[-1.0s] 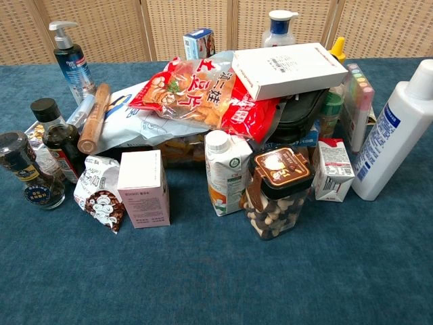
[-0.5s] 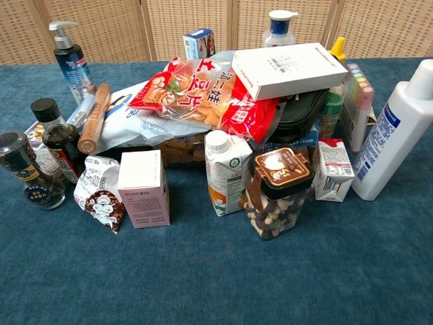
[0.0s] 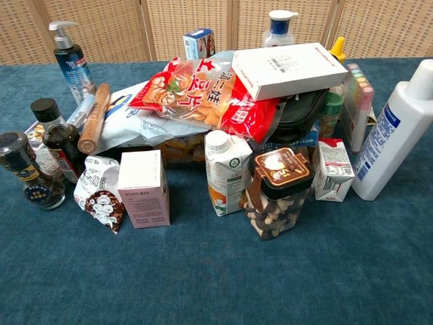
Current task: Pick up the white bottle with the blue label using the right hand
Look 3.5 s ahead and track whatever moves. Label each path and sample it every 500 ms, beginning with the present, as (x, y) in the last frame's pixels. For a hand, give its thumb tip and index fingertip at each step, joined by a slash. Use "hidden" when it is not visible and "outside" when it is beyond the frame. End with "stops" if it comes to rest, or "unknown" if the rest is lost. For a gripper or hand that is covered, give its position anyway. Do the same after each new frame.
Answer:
white bottle with blue label: (395, 131) (395, 131) (395, 131) (395, 131) (398, 135) (403, 130) (425, 85) hidden
right hand: outside (422, 139)/(415, 70) (408, 135)/(405, 68) (378, 144)/(386, 69) (375, 133)/(381, 97) (382, 125)/(390, 91) outside outside

